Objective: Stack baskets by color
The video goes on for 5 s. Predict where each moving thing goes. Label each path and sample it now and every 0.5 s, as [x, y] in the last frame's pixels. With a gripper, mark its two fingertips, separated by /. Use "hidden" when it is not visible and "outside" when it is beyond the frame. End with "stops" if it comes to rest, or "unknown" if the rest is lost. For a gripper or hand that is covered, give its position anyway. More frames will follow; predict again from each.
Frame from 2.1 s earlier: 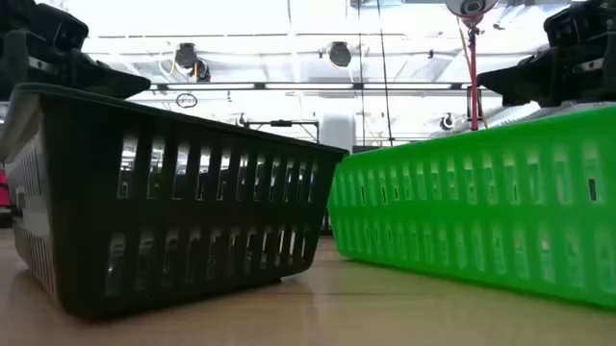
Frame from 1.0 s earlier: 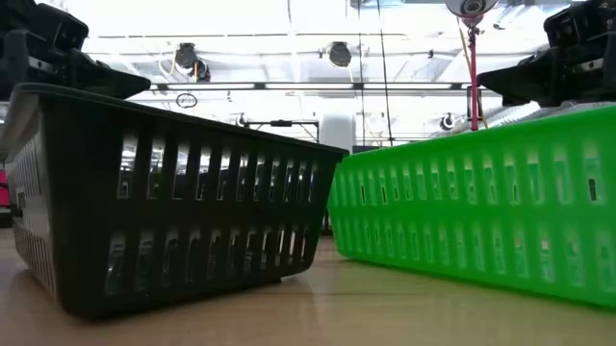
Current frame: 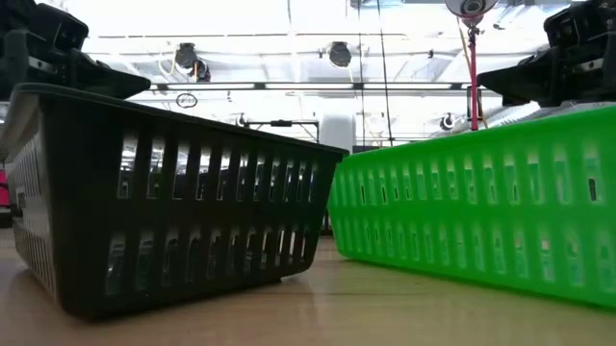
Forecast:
robot's left gripper: [147, 86]/[145, 85] [147, 86]/[145, 85] [148, 84]/[146, 83] [148, 83]/[146, 82] [149, 84]/[147, 83] [145, 38]/[143, 36] outside outside outside outside outside
robot's right gripper: [483, 87]/[483, 87] [483, 87]/[483, 87] [483, 87]/[483, 87] [483, 87]/[483, 87] [483, 87]/[483, 87] [483, 87]/[483, 87] [482, 81]/[482, 81] [482, 77]/[482, 77] outside outside outside

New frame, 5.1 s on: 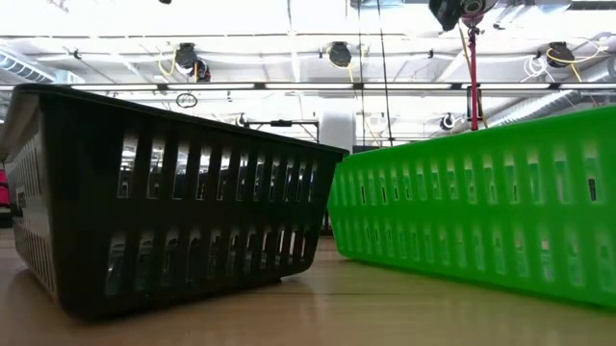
robot's left gripper: outside [225, 7]/[223, 4] [236, 40]/[235, 37] [238, 51]/[237, 49] [232, 73]/[227, 62] [224, 140]/[223, 132] [200, 147]/[198, 142] [193, 180]/[193, 181] [194, 190]/[195, 191] [191, 189]/[191, 190] [206, 97]/[206, 97]
robot's right gripper: outside [393, 12]/[393, 12] [389, 20]/[389, 20] [387, 16]/[387, 16] [388, 18]/[388, 18] [389, 16]/[389, 16] [389, 16]/[389, 16] [390, 20]/[390, 20] [393, 16]/[393, 16] [395, 12]/[395, 12] [414, 58]/[414, 58]

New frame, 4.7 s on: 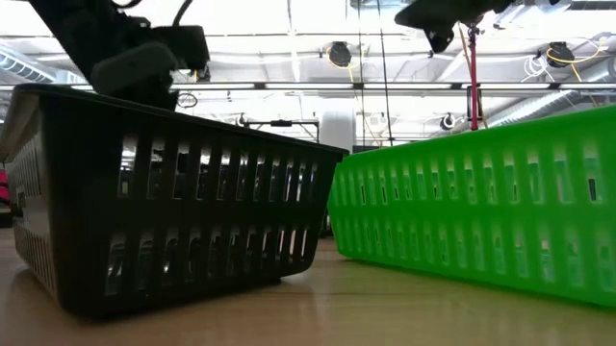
black slotted plastic basket: hidden [250, 64] [265, 25] [267, 23] [269, 20] [271, 24] [330, 35] [358, 147] [358, 161] [351, 172] hidden
robot's left gripper: [192, 171]/[192, 171] [229, 29]/[229, 29] outside outside outside outside [306, 2]/[306, 2] [333, 120]/[333, 120] [331, 132]/[331, 132] [325, 140]/[325, 140] [323, 144]/[323, 145]
robot's right gripper: [397, 17]/[397, 17] [422, 98]/[422, 98] [461, 157]/[461, 157] [447, 196]/[447, 196] [429, 189]/[429, 189] [449, 175]/[449, 175] [442, 95]/[442, 95] [438, 71]/[438, 71] stops

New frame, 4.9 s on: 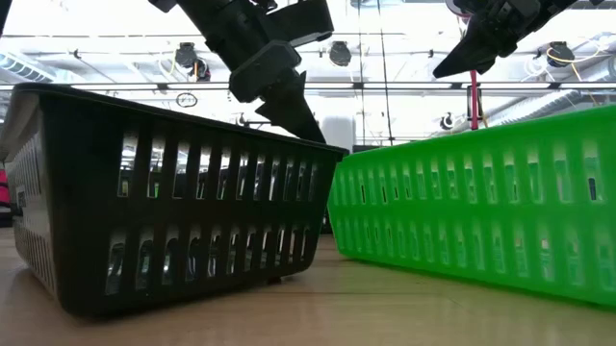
green slotted plastic basket: hidden hidden hidden hidden hidden hidden [409, 160] [377, 123] [352, 94] [344, 106] [342, 107]
robot's left gripper: [322, 144]/[323, 145] [332, 133]/[333, 134] [332, 108]/[333, 108] [331, 102]/[331, 101] [332, 100]/[333, 100] [332, 100]/[333, 100] [333, 95]/[333, 96] [329, 59]/[328, 67] [334, 29]/[332, 40] [323, 63]/[319, 66] [320, 66]/[314, 68]
robot's right gripper: [436, 69]/[436, 69] [446, 83]/[446, 83] [474, 144]/[473, 145] [473, 172]/[469, 173] [476, 189]/[473, 188] [469, 175]/[469, 174] [448, 134]/[448, 134] [427, 103]/[426, 103] [414, 82]/[414, 82] [410, 98]/[409, 97] [412, 97]/[411, 97]

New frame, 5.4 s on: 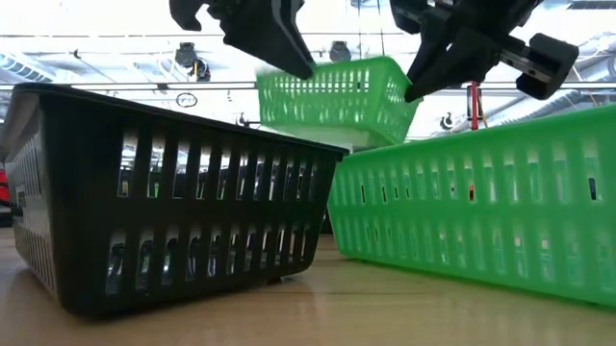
green slotted plastic basket: [338, 103] [337, 99] [332, 97] [308, 101] [284, 106] [228, 61] [208, 102] [200, 139] [195, 164] [194, 172] [193, 179]
robot's left gripper: [314, 77]/[309, 79] [314, 77]/[308, 79] [311, 79]/[307, 80] [295, 95]/[294, 95] [268, 102]/[267, 102] [217, 56]/[216, 56] [201, 98]/[200, 98] [200, 152]/[200, 153] [195, 164]/[195, 164] [194, 164]/[194, 164] [191, 165]/[189, 168]
robot's right gripper: [408, 93]/[408, 93] [406, 89]/[405, 88] [407, 89]/[405, 88] [391, 67]/[384, 64] outside/[375, 3] outside outside outside outside stops

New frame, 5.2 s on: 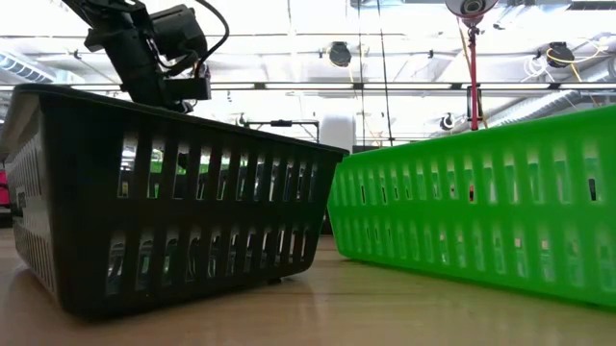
green slotted plastic basket: [192, 182] [193, 185] [196, 193] stops
robot's left gripper: [191, 165]/[188, 168] [191, 169]/[187, 171] [188, 181]/[185, 185] [182, 185]/[179, 188] [203, 147]/[202, 149] [221, 118]/[219, 119] [205, 94]/[201, 93] [176, 95]/[170, 93] [179, 93]/[172, 92] [184, 87]/[178, 85] [199, 70]/[193, 67]
robot's right gripper: outside outside outside outside outside outside outside outside [349, 38]/[330, 63] [432, 46]/[397, 79] outside

